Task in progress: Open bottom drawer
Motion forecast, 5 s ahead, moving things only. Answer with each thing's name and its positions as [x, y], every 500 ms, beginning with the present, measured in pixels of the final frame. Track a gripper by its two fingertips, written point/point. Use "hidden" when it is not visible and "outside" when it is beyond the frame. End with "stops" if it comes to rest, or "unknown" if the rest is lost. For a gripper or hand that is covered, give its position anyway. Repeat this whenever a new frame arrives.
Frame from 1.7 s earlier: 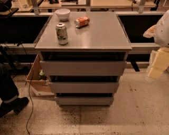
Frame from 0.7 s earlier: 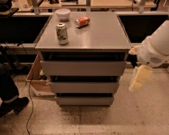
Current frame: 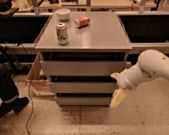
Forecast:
robot gripper with yellow fingers: [111, 75]/[111, 107] [111, 75]/[110, 106] [106, 80]/[105, 110] [99, 86]/[98, 115] [93, 93]/[91, 120] [90, 96]/[89, 122] [88, 99]/[87, 124] [89, 99]/[86, 123] [91, 100]/[87, 122] [94, 99]/[88, 119] [96, 95]/[88, 114]

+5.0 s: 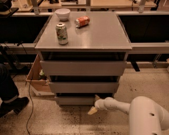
grey bottom drawer: [84, 99] [84, 99] [84, 99] [84, 100] [84, 101] [84, 101] [84, 101] [84, 103] [84, 105] stops
robot gripper with yellow fingers: [96, 95]/[88, 114] [97, 94]/[89, 111] [96, 94]/[89, 109] [95, 95]/[88, 108] [94, 97]/[88, 110] [94, 96]/[87, 113] [90, 99]/[83, 117] [86, 104]/[83, 113] [85, 109]/[83, 114] [85, 108]/[82, 118] [84, 112]/[82, 131]

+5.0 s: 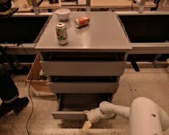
robot gripper with yellow fingers: [84, 112]/[82, 131] [83, 114]/[84, 134] [85, 112]/[86, 134] [89, 108]/[87, 126] [90, 107]/[88, 117] [91, 106]/[90, 109] [91, 105]/[91, 107] [91, 106]/[91, 107] [92, 106]/[91, 108] [92, 108]/[91, 110] [91, 111]/[91, 112]

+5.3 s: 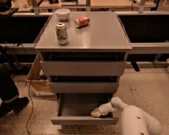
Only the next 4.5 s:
grey bottom drawer: [84, 109] [84, 110] [84, 112] [84, 113] [84, 114] [84, 115] [84, 116] stops
robot gripper with yellow fingers: [92, 113]/[91, 114] [91, 115]/[91, 116] [90, 117]/[90, 118] [90, 119]/[89, 121] [89, 122]/[89, 124] [88, 124]/[88, 126] [88, 126]/[88, 128] [89, 127]/[89, 130] [92, 125]/[92, 127] [95, 122]/[95, 124]

